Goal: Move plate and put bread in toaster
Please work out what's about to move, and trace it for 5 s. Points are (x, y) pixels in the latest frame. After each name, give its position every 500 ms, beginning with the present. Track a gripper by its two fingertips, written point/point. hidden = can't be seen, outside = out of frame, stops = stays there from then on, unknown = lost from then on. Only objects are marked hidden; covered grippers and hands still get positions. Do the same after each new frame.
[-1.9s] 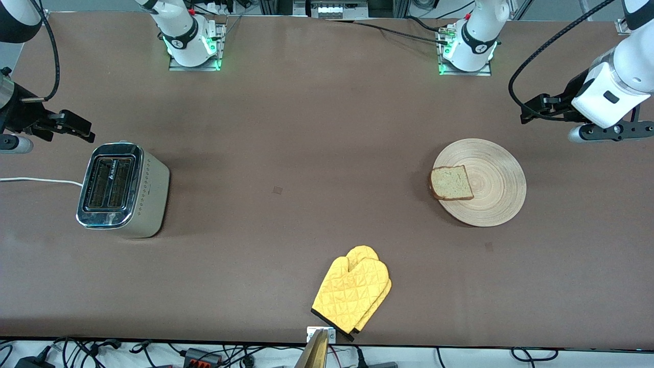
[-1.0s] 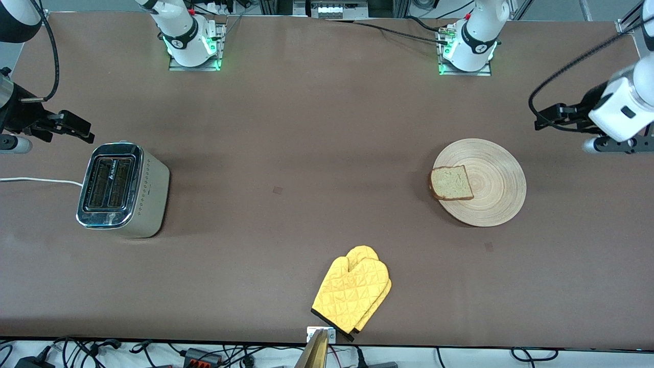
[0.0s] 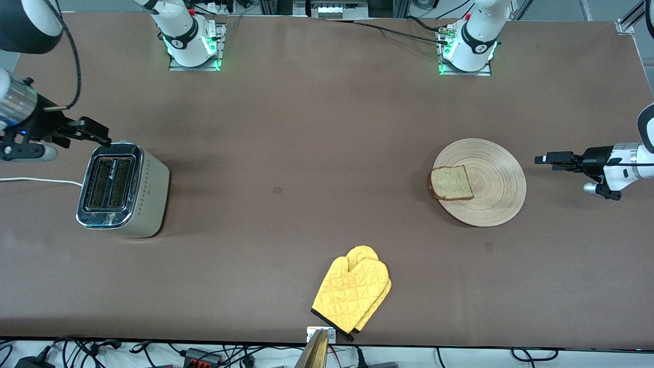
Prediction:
round wooden plate: (478, 182) (478, 182) (478, 182) (478, 182) (476, 182) (469, 183) (460, 183) (420, 180) (352, 179) (308, 171) (287, 171)
slice of bread: (451, 183) (451, 183) (451, 183) (451, 183) (448, 183) (439, 185) (430, 187) (389, 181) (319, 178) (276, 171) (256, 172)
robot's left gripper: (535, 161)/(551, 167) (526, 164)/(538, 167) (517, 168)/(526, 169) (508, 170)/(514, 170) (503, 169)/(507, 168) (503, 166)/(503, 166) (489, 167)/(489, 167) (450, 166)/(450, 167) (383, 167)/(383, 168) (340, 160)/(341, 160) (317, 158)/(318, 159)
robot's right gripper: (71, 145)/(109, 145) (81, 157)/(118, 155) (88, 158)/(125, 156) (87, 160)/(124, 159) (86, 161)/(123, 159) (89, 161)/(126, 159) (98, 161)/(133, 158) (115, 163)/(150, 158) (137, 167)/(169, 162) (140, 170)/(172, 165) (152, 173)/(183, 168)

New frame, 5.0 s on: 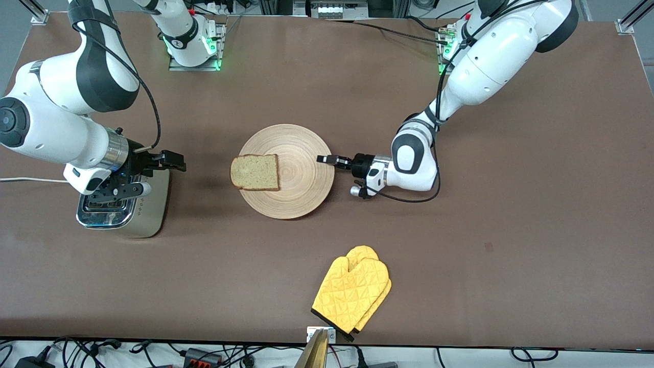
round wooden plate: (286, 171) (292, 180) stops
slice of bread: (255, 172) (262, 181) (266, 181) stops
robot's left gripper: (317, 158)/(318, 159) (322, 166)/(323, 167) (325, 166)/(327, 167) (328, 165)/(332, 167) (384, 163)/(388, 165) (461, 162)/(466, 165) (526, 155)/(541, 161) (557, 129)/(594, 140) (552, 134)/(594, 145) (550, 122)/(591, 123) (547, 121)/(588, 122)
robot's right gripper: (152, 173)/(183, 168) (159, 177)/(188, 173) (170, 186)/(198, 181) (176, 186)/(204, 181) (193, 192)/(219, 187) (219, 189)/(242, 185) (233, 190)/(254, 186) (238, 188)/(256, 184) (243, 186)/(258, 183) (243, 186)/(252, 184) (246, 186)/(248, 186)

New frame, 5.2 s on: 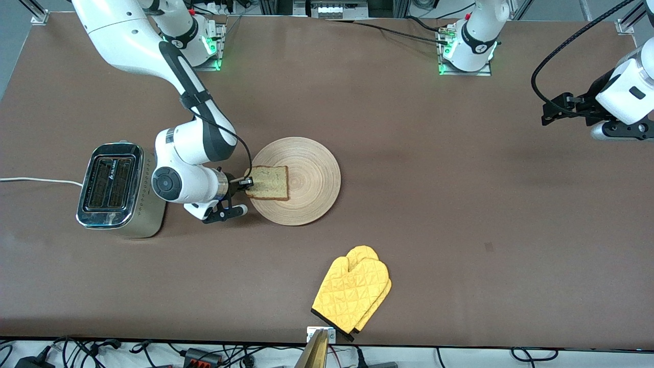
slice of bread: (267, 183) (260, 187) (198, 177) (136, 167) (100, 165) hidden hidden hidden hidden hidden hidden
robot's left gripper: (544, 121)/(585, 122) (544, 122)/(584, 122) (543, 122)/(584, 122) (543, 121)/(583, 121) (545, 125)/(585, 125) (546, 128)/(587, 128) (544, 128)/(585, 128) (543, 128)/(584, 127) (540, 125)/(580, 125) (526, 127)/(566, 129) (518, 128)/(558, 131)
robot's right gripper: (245, 187)/(246, 187) (241, 187)/(242, 187) (173, 179)/(175, 178) (108, 165)/(110, 165) (65, 160)/(67, 160) (73, 171)/(76, 171) (74, 174)/(76, 174) (85, 173)/(87, 173) (86, 172)/(88, 172) (89, 170)/(92, 171) (86, 170)/(101, 171)

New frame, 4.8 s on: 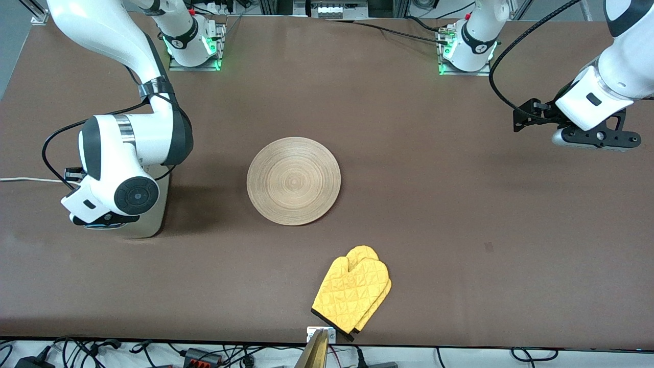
robot's left gripper: (516, 128)/(556, 132) (524, 125)/(563, 128) (522, 125)/(562, 128) (522, 127)/(562, 130) (531, 136)/(571, 138) (534, 138)/(574, 140) (537, 140)/(577, 141) (545, 144)/(586, 144) stops
robot's right gripper: (90, 170)/(94, 171) (83, 170)/(116, 171) (74, 168)/(118, 172) (86, 168)/(128, 173) (99, 175)/(138, 179) (73, 186)/(110, 193) (34, 177)/(72, 183) (37, 157)/(76, 160) (47, 143)/(85, 145) stops

